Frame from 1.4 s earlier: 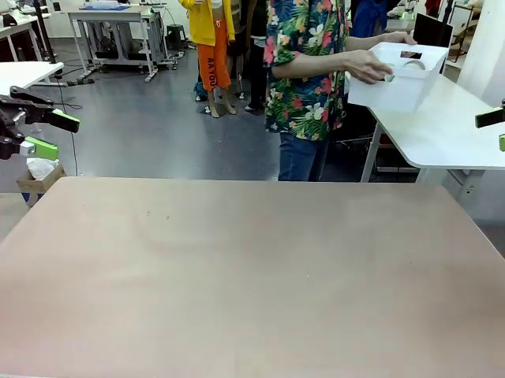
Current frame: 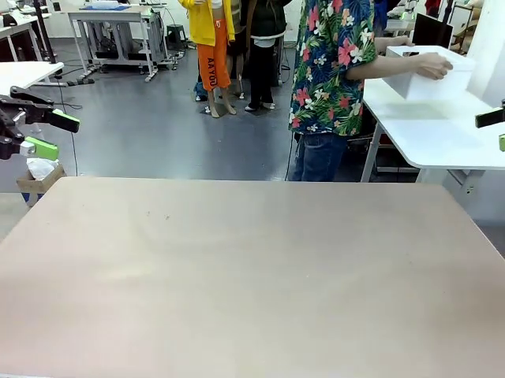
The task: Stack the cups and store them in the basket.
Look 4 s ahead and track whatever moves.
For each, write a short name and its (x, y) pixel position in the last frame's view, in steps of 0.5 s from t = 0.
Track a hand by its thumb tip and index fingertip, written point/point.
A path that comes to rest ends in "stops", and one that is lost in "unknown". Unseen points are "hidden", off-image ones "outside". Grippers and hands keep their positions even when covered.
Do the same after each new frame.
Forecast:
white plastic basket: (429, 72) (441, 80) (448, 89) (449, 93) stops
hand on the right: (452, 66)/(447, 73) (466, 75)/(462, 82) (474, 85)/(469, 92) (466, 92)/(462, 98) (424, 108)/(419, 115) (382, 124)/(377, 131) (354, 135)/(348, 141) (346, 137)/(341, 143) (339, 139)/(334, 144)
hand on the left: (414, 45)/(411, 43) (425, 54)/(420, 51) (432, 61)/(426, 58) (433, 65)/(428, 63) outside outside outside outside outside

